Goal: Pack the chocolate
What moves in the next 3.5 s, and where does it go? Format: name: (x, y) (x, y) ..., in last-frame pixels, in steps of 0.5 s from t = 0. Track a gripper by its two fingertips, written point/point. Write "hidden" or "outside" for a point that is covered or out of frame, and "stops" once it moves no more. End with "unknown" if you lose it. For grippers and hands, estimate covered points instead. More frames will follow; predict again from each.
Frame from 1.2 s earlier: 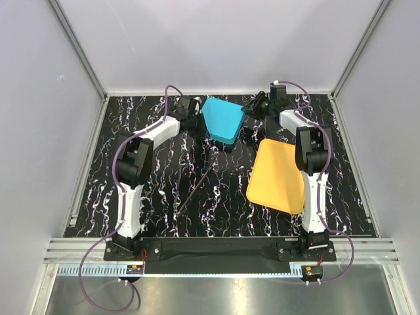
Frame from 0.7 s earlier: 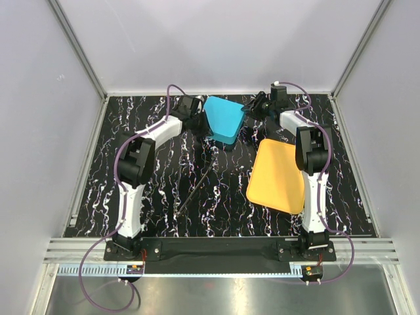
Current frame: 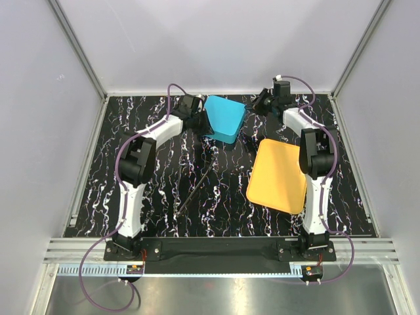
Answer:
robot's left gripper: (212, 133)/(213, 132) (213, 133)/(213, 132) (212, 121)/(214, 121) (203, 103)/(204, 103) (198, 106)/(200, 106) (177, 93)/(195, 94) (174, 139)/(193, 142) (166, 143)/(186, 147)
robot's right gripper: (246, 108)/(246, 108) (230, 105)/(230, 105) (230, 108)/(230, 108) (230, 110)/(230, 110) (232, 107)/(234, 108) (249, 104)/(267, 109) (267, 138)/(288, 143) (270, 147)/(291, 152)

